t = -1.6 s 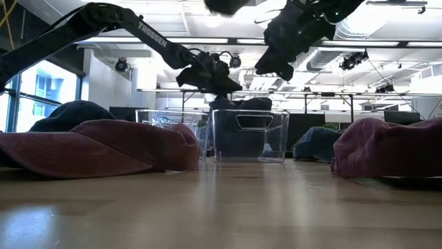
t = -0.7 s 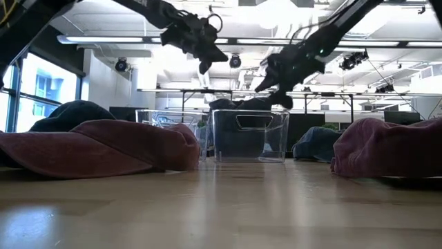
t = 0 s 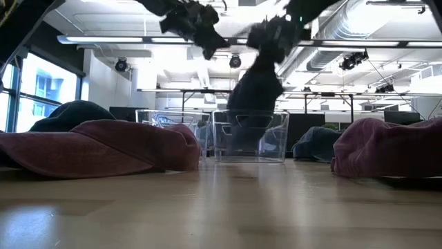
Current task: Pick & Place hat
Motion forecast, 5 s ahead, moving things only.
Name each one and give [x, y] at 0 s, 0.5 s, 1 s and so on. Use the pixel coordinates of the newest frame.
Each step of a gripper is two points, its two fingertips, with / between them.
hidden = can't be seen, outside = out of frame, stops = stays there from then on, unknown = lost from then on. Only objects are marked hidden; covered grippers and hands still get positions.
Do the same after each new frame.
dark blue baseball cap: [253, 102] [237, 55] [221, 8] [275, 21] [330, 34] [376, 53] [383, 85] [383, 89] [378, 67] [364, 45] [350, 24]
robot's left gripper: [229, 44]/[229, 43] [234, 15]/[234, 13] outside outside outside outside [326, 28]/[327, 2] [355, 16]/outside [344, 6]/outside [364, 30]/outside outside
robot's right gripper: [253, 67]/[253, 69] outside outside outside outside outside outside outside outside outside outside

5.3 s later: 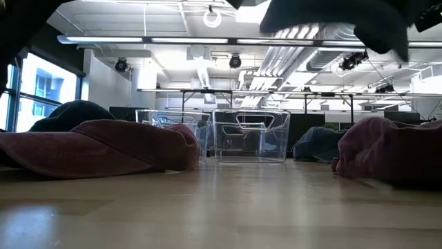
dark blue baseball cap: [342, 10] [338, 26] [356, 21] [365, 11] [366, 6] [367, 8] [369, 11] [370, 16] [373, 24] [373, 26] [369, 33]

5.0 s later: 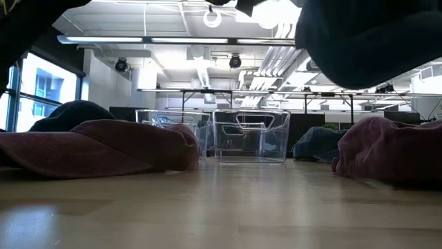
dark blue baseball cap: [369, 33] [366, 28] [360, 31] [317, 49] [274, 67] [239, 86] [237, 104] [237, 111] [236, 119] [237, 116] [238, 112]
robot's left gripper: outside outside outside outside [279, 0]/outside [253, 48]/[253, 48] [257, 70]/[257, 70] [255, 81]/[255, 81] [255, 90]/[255, 88] [255, 81]/[254, 81] [255, 72]/[255, 72]

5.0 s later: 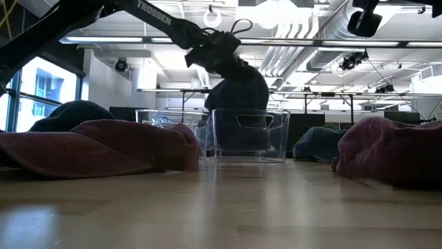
dark blue baseball cap: [238, 112] [238, 118] [237, 121] stops
robot's left gripper: [255, 72]/[255, 72] [254, 84]/[254, 84] [247, 94]/[245, 95] [228, 84]/[229, 79] [197, 68]/[205, 55] [212, 30]/[216, 2] [181, 89]/[183, 74] [124, 110]/[124, 104] [115, 136]/[120, 136] [94, 157]/[97, 159] [115, 145]/[115, 145]
robot's right gripper: outside outside outside outside outside [374, 36]/[368, 61] [401, 42]/[395, 74] [358, 34]/[359, 70] [294, 0]/[296, 40] outside/[270, 32] [270, 3]/[274, 40]

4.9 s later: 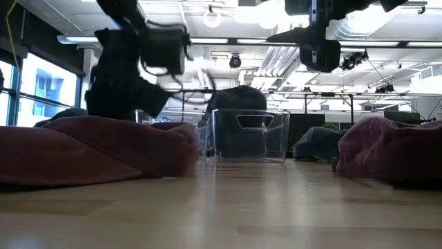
faded red baseball cap: [97, 151] [126, 140] [137, 137] [148, 134] [184, 80] [222, 30] [252, 18] [282, 7] hidden hidden [289, 4]
robot's left gripper: [102, 155]/[103, 155] [155, 107]/[155, 107] [173, 93]/[173, 93] [180, 91]/[180, 91] [190, 91]/[190, 91] [209, 27]/[210, 26] outside outside outside outside outside
robot's right gripper: outside/[271, 37] [276, 25]/[280, 63] [232, 49]/[237, 72] [234, 134]/[245, 139] [241, 129]/[242, 130] outside outside outside outside outside outside

